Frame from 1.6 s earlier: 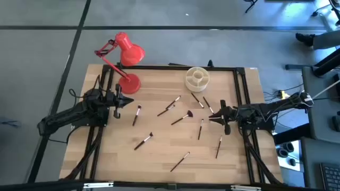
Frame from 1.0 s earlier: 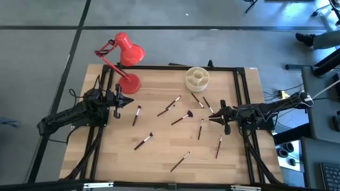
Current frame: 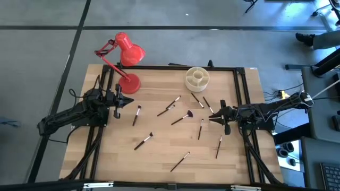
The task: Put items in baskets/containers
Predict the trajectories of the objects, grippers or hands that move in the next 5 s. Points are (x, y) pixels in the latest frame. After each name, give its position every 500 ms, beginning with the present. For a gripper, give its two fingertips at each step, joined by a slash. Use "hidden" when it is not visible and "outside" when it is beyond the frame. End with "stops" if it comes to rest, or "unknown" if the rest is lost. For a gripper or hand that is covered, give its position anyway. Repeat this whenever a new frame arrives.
robot's right gripper: (209, 120)/(209, 118) (209, 120)/(209, 118) (209, 120)/(209, 118) (209, 120)/(209, 118) (209, 120)/(209, 118) (209, 120)/(209, 118) (209, 120)/(209, 118) (209, 119)/(209, 116) (209, 118)/(209, 116) (208, 117)/(208, 114) (219, 87)/(220, 86)

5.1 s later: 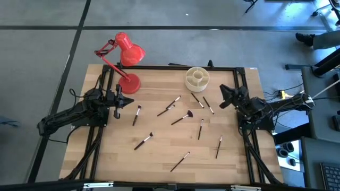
robot's left gripper: (134, 101)/(134, 101) (132, 91)/(132, 91) (131, 90)/(131, 90) (135, 91)/(135, 91) stops
robot's right gripper: (219, 87)/(220, 86) (214, 93)/(215, 92) (208, 109)/(210, 108) (209, 112)/(213, 109) (210, 112)/(212, 111) (216, 106)/(216, 106) (213, 113)/(214, 111) (209, 118)/(213, 115) (211, 114)/(211, 114) (213, 111)/(215, 110) (213, 111)/(216, 107)

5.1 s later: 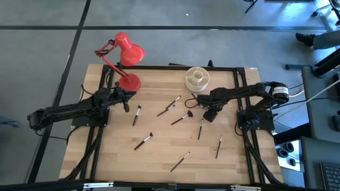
robot's right gripper: (213, 113)/(216, 108) (213, 114)/(214, 111) (217, 108)/(217, 108) (222, 83)/(222, 83) (225, 59)/(225, 59) (220, 63)/(220, 63) (216, 64)/(215, 64) (209, 65)/(207, 63) (202, 79)/(205, 75) (202, 104)/(205, 101) (202, 108)/(205, 105)

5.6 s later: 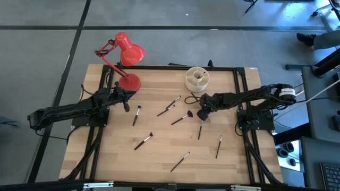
small black makeup brush: (198, 101) (200, 101) (200, 84) (201, 77) stops
robot's left gripper: (136, 92)/(137, 92) (136, 92)/(137, 92) (136, 92)/(137, 92) (136, 92)/(136, 92) (136, 92)/(136, 92) (136, 92)/(137, 92) (137, 94)/(137, 94) (146, 93)/(146, 93) (165, 94)/(165, 95) (179, 94)/(180, 97) (182, 91)/(183, 94)
robot's right gripper: (202, 109)/(203, 107) (207, 106)/(207, 106) (206, 92)/(206, 92) (208, 83)/(208, 83) (207, 85)/(207, 85) (204, 73)/(205, 73) (205, 70)/(207, 68) (199, 91)/(200, 90) (200, 86)/(200, 86) (200, 78)/(201, 77) (201, 79)/(202, 78)

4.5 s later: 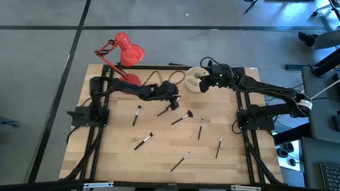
small black makeup brush: (173, 102) (173, 102) (173, 102) (173, 102) (179, 94) (193, 73) (196, 67) (196, 67) hidden hidden hidden
robot's left gripper: (179, 94)/(180, 97) (182, 91)/(183, 94) (181, 94)/(182, 96) (181, 96)/(181, 96) (187, 86)/(187, 86) (199, 61)/(199, 61) (197, 57)/(197, 57) (201, 57)/(201, 57) (203, 57)/(203, 57) (203, 60)/(204, 61) (193, 69)/(194, 72)
robot's right gripper: (200, 78)/(201, 77) (201, 79)/(202, 78) (201, 78)/(202, 77) (201, 78)/(202, 77) (201, 78)/(202, 77) (211, 69)/(212, 68) (214, 68)/(216, 67) (214, 68)/(216, 68) (214, 68)/(216, 67) (214, 70)/(216, 69) (213, 72)/(215, 71)

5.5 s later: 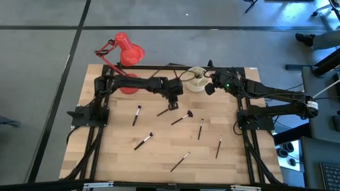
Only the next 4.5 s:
thin black makeup brush: (166, 110) (166, 110) (166, 110) (164, 111) (164, 111) (163, 111) (179, 92) (192, 77) (195, 76) (198, 75)
robot's left gripper: (177, 98)/(177, 101) (175, 101)/(176, 105) (174, 105)/(174, 107) (175, 103)/(176, 105) (172, 104)/(173, 107) (173, 107)/(173, 107) (189, 85)/(189, 85) (199, 55)/(199, 55) (201, 60)/(201, 60) (201, 65)/(202, 68)
robot's right gripper: (211, 75)/(212, 74) (210, 75)/(211, 74) (210, 75)/(211, 74) (210, 75)/(211, 74) (210, 75)/(211, 74) (210, 75)/(211, 74) (210, 75)/(211, 74) (219, 71)/(220, 70) stops

